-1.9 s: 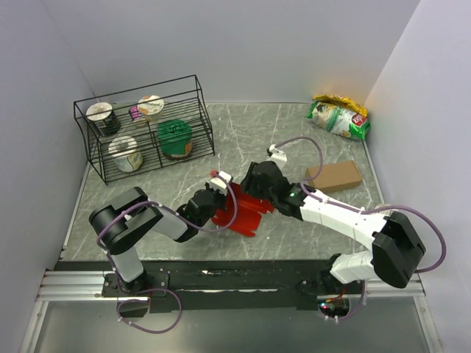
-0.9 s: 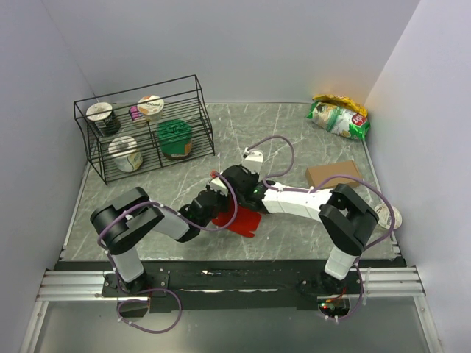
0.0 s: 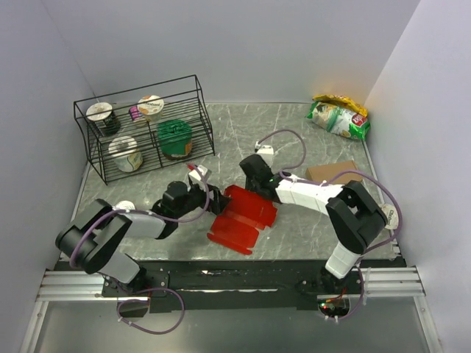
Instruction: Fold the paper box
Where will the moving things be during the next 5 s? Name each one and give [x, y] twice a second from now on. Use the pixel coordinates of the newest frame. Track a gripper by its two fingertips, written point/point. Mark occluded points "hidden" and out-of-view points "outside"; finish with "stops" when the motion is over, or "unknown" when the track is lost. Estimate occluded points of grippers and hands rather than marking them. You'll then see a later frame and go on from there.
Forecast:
red paper box: [242, 218] [243, 218] [243, 217] [244, 216] [242, 214] [238, 213] [232, 214] [227, 218] stops
robot's left gripper: [215, 188]/[231, 198] [217, 186]/[230, 194] [219, 192]/[230, 197] [223, 196]/[228, 198] [224, 194]/[227, 195] [223, 192]/[225, 194] [224, 192]/[225, 192] [225, 191]/[228, 192] [216, 180]/[228, 185] [217, 181]/[227, 183] [220, 188]/[227, 190]
robot's right gripper: [250, 182]/[257, 182] [244, 180]/[259, 178] [244, 188]/[253, 183] [245, 190]/[250, 187] [248, 193]/[256, 188] [251, 194]/[251, 194] [249, 200]/[249, 200] stops

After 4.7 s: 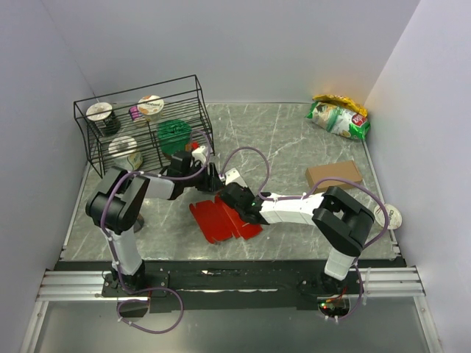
red paper box: [224, 219] [224, 219] [224, 219] [226, 218] [230, 214] [234, 211] [238, 207] [243, 202] [246, 203] [244, 206] [240, 208]
robot's left gripper: [218, 185]/[227, 187] [221, 189]/[227, 191] [224, 187]/[230, 188] [225, 188]/[231, 190] [217, 180]/[226, 181] [208, 188]/[216, 189] [218, 200]/[222, 200] [218, 200]/[223, 200] [213, 170]/[222, 171] [215, 198]/[221, 198] [227, 211]/[231, 211]
robot's right gripper: [248, 202]/[248, 202] [248, 202]/[248, 202] [248, 202]/[248, 202] [248, 202]/[248, 202] [251, 200]/[251, 200] [257, 188]/[257, 188] [253, 184]/[253, 184] [252, 188]/[252, 188] [255, 189]/[255, 189] [253, 188]/[253, 188] [245, 198]/[245, 198]

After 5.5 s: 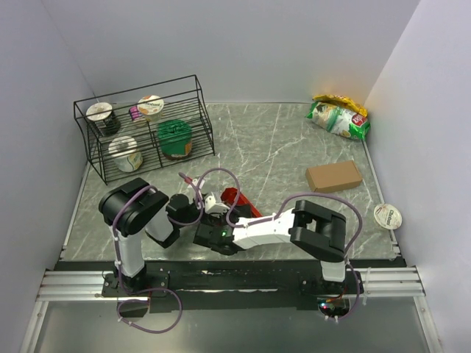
red paper box: [237, 211] [239, 199] [245, 189] [256, 186] [260, 191] [262, 205] [257, 211] [248, 206] [243, 203] [238, 200] [234, 199]
robot's left gripper: [227, 211]/[231, 212] [224, 198]/[229, 199] [213, 191]/[225, 194] [227, 167]/[236, 182] [259, 161]/[258, 179] [262, 181]/[262, 181] [239, 184]/[239, 184] [228, 177]/[228, 177] [217, 182]/[217, 182] [214, 180]/[214, 180] [212, 181]/[212, 181]
robot's right gripper: [248, 204]/[248, 204] [257, 197]/[257, 197] [263, 188]/[263, 188] [273, 184]/[273, 184] [277, 187]/[277, 187] [277, 187]/[277, 187] [259, 184]/[284, 182] [248, 158]/[275, 152] [243, 160]/[260, 167] [251, 158]/[261, 171] [247, 163]/[257, 177]

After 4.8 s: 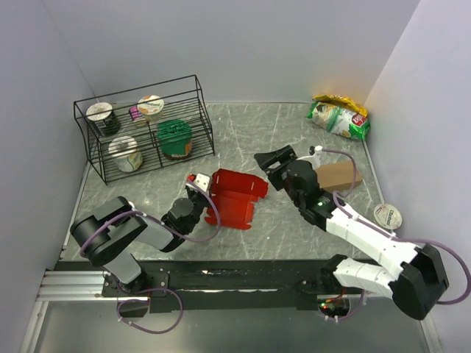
red paper box: [235, 198] [234, 200] [233, 202] [232, 203] [236, 201] [246, 198] [250, 197] [253, 197] [256, 196] stops
robot's left gripper: [212, 180]/[212, 180] [213, 183]/[213, 183] [211, 186]/[211, 186] [210, 187]/[210, 187] [211, 188]/[211, 188] [203, 180]/[226, 190] [202, 180]/[221, 186] [204, 189]/[221, 193] [217, 189]/[230, 196] [226, 190]/[238, 198] [228, 187]/[239, 194]
robot's right gripper: [256, 155]/[265, 168] [239, 166]/[248, 180] [236, 171]/[244, 185] [242, 176]/[245, 182] [244, 177]/[244, 177] [247, 174]/[247, 174] [250, 174]/[250, 174] [256, 175]/[256, 175] stops

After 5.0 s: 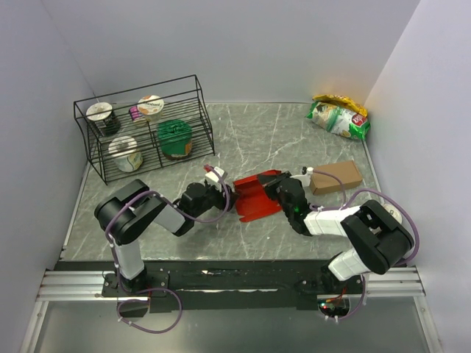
red paper box: [258, 196] [259, 197] [259, 197] [259, 197] [258, 197] [255, 197] [249, 198] [245, 200] [239, 206] [241, 223] [241, 228]
robot's left gripper: [228, 187]/[239, 194] [229, 185]/[241, 193] [230, 188]/[242, 195] [229, 187]/[241, 194] [230, 185]/[242, 191] [233, 184]/[238, 186] [230, 184]/[233, 185] [230, 187]/[232, 188] [230, 187]/[231, 188] [236, 207]/[237, 208] [236, 210]/[237, 211]
robot's right gripper: [259, 176]/[259, 176] [261, 177]/[261, 177] [262, 179]/[262, 179] [262, 179]/[262, 179] [262, 179]/[262, 179] [261, 179]/[261, 179] [258, 180]/[258, 180] [258, 181]/[259, 183] [260, 189]/[275, 190] [248, 197]/[263, 190] [246, 210]/[255, 205]

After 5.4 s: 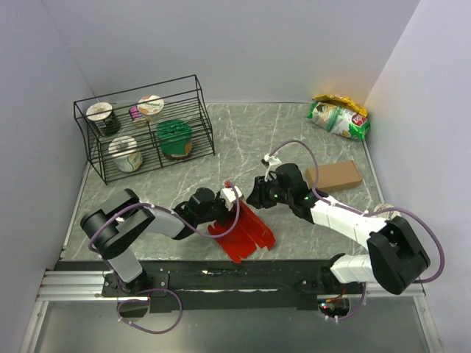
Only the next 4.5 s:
robot's left gripper: [238, 210]/[239, 212] [239, 210]/[240, 211] [239, 210]/[240, 211] [238, 209]/[239, 210] [238, 208]/[239, 209] [237, 206]/[238, 207] [235, 204]/[236, 204] [235, 202]/[236, 203] [225, 201]/[237, 206] [211, 197]/[232, 205]
robot's right gripper: [247, 200]/[253, 198] [242, 198]/[247, 197] [237, 200]/[241, 199] [235, 200]/[240, 198] [241, 212]/[253, 209] [247, 214]/[253, 212] [246, 213]/[252, 211] [246, 212]/[252, 209] [248, 213]/[253, 211] [252, 213]/[257, 210]

